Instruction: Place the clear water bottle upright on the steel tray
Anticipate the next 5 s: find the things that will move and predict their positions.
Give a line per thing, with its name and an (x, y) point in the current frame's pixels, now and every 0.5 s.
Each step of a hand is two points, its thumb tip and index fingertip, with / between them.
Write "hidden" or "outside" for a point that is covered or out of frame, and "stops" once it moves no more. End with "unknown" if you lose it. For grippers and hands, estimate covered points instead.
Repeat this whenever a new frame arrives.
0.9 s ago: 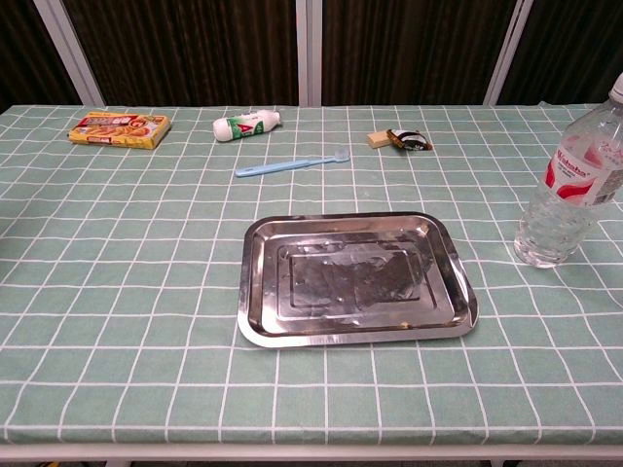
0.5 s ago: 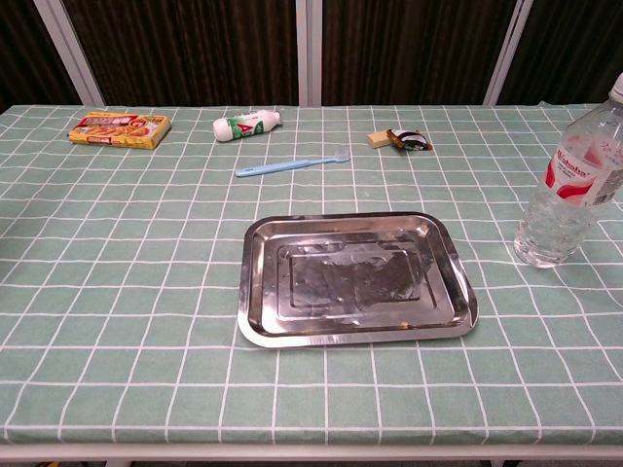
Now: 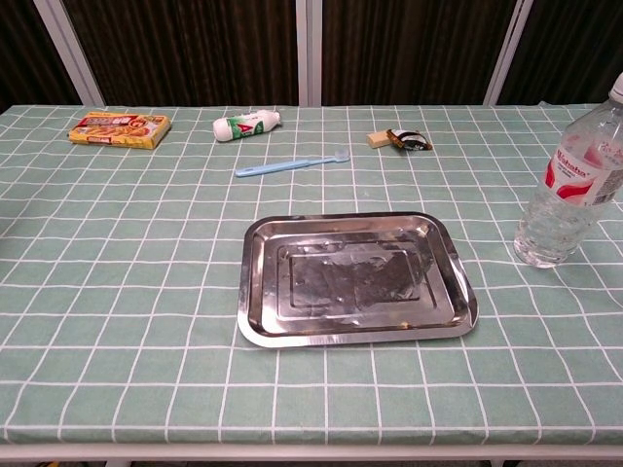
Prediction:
clear water bottle with red label: (578, 181) (573, 177) (553, 137) (512, 21) (494, 58) (527, 97) (476, 107) (482, 94) (548, 72) (461, 113) (393, 178)
five-fingered robot hand: outside (553, 221)/(530, 145) (512, 160)/(510, 129) (472, 20)/(471, 6) (450, 60)/(455, 36) (481, 109)/(487, 81) (430, 126)/(435, 99) (433, 112)/(439, 84) (495, 92)/(503, 63) (413, 140)/(417, 110) (353, 210)/(349, 171)

